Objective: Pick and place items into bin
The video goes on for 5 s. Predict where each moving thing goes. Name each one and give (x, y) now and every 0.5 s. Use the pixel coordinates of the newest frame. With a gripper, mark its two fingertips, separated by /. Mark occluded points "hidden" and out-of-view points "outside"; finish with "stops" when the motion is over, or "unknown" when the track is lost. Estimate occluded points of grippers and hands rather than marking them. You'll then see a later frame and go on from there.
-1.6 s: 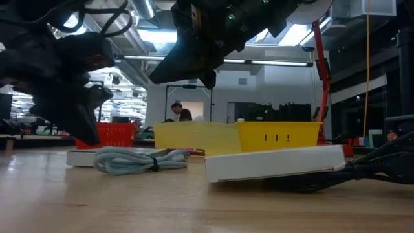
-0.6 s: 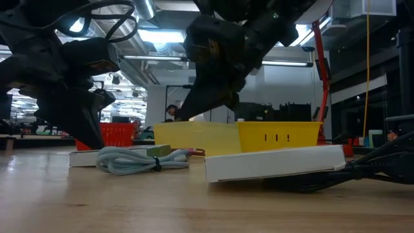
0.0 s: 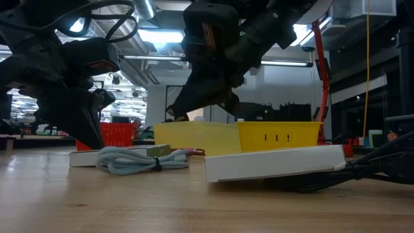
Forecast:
white box with printed label: (120, 156) (120, 156) (120, 156) (120, 156) (120, 156) (119, 153) (117, 146) (115, 138) (117, 116) (126, 71) (146, 56)
robot's left gripper: (93, 156)/(93, 156) (92, 156)/(92, 156) (93, 156)/(93, 156) (94, 156)/(94, 156) (94, 156)/(94, 156) (93, 156)/(93, 156) (93, 156)/(93, 156) (93, 147)/(92, 147) (99, 80)/(98, 80) (97, 19)/(97, 19) (86, 16)/(86, 16)
robot's right gripper: (176, 116)/(176, 116) (169, 119)/(180, 132) (157, 111)/(170, 130) (156, 131)/(171, 150) (154, 135)/(169, 154) (140, 145)/(156, 166) (136, 141)/(146, 155) (138, 142)/(140, 145) (133, 124)/(133, 125) (141, 63)/(141, 63) (158, 61)/(159, 61)

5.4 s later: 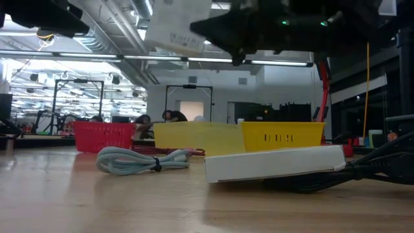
white box with printed label: (179, 19) (187, 21) (193, 48) (235, 42) (259, 67) (272, 74) (281, 83) (285, 95) (282, 100) (278, 107) (278, 110)
robot's left gripper: (86, 29)/(86, 29) (88, 28)/(88, 28) (87, 38)/(87, 37) (80, 29)/(80, 29) (80, 23)/(80, 23) stops
robot's right gripper: (193, 30)/(193, 31) (198, 32)/(198, 32) (206, 54)/(206, 55) (245, 48)/(246, 49) (269, 71)/(269, 71) (289, 71)/(290, 72) (286, 80)/(287, 80) (290, 90)/(291, 91) (290, 94)/(291, 95) (283, 102)/(284, 102) (283, 104)/(285, 105)

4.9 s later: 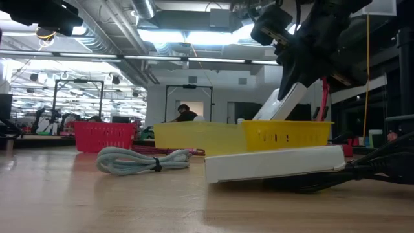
robot's right gripper: (284, 104)/(285, 105) (280, 102)/(284, 104) (277, 100)/(281, 103) (277, 100)/(281, 103) (277, 100)/(281, 103) (279, 99)/(283, 102) (282, 99)/(286, 102) (287, 100)/(296, 106) (288, 101)/(299, 108) (284, 106)/(284, 106) (268, 98)/(268, 98)

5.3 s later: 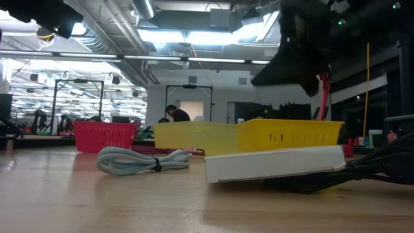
coiled light grey cable: (143, 161) (143, 161) (143, 161) (143, 161) (143, 161) (143, 161) (143, 161) (143, 161) (143, 160) (144, 159) (140, 152)
robot's left gripper: (80, 18)/(80, 18) (85, 11)/(85, 11) (78, 3)/(78, 3) (50, 7)/(50, 7) outside outside (122, 77)/(122, 77) (161, 100)/(159, 97) (152, 126)/(149, 117) (141, 155)/(140, 152) (135, 172)/(130, 174)
robot's right gripper: (252, 86)/(252, 86) (251, 44)/(251, 44) (251, 37)/(251, 37) stops

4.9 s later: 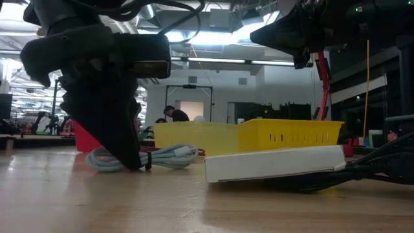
coiled light grey cable: (142, 158) (133, 126) (143, 56) (159, 37) (177, 55) (188, 77) (196, 98) (197, 116) hidden hidden hidden
robot's left gripper: (136, 174)/(132, 175) (120, 160)/(118, 160) (139, 57)/(138, 56) (160, 44)/(158, 43) (179, 62)/(179, 61) (202, 92)/(202, 92) (200, 98)/(201, 98) (195, 120)/(196, 120) (196, 116)/(197, 116) (194, 52)/(194, 52) (148, 27)/(148, 27)
robot's right gripper: (251, 40)/(251, 40) (251, 40)/(251, 40) (251, 38)/(251, 38) (251, 41)/(251, 41) (251, 38)/(251, 38) (251, 39)/(251, 39) (251, 43)/(251, 43) (249, 46)/(249, 46) (246, 51)/(246, 51) stops

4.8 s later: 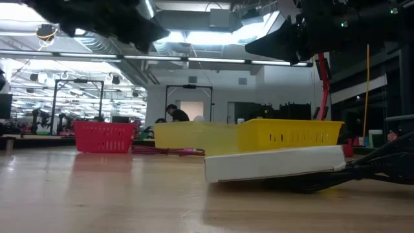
robot's left gripper: (168, 35)/(168, 35) (125, 15)/(125, 15) outside outside (102, 3)/(102, 3) (113, 22)/(113, 22) stops
robot's right gripper: (246, 51)/(246, 51) (245, 46)/(245, 46) (240, 25)/(240, 25) outside outside (391, 2)/(391, 2) (347, 17)/(353, 35) (331, 22)/(343, 55) (327, 69)/(340, 92) (323, 120)/(338, 136) (316, 162)/(333, 173)

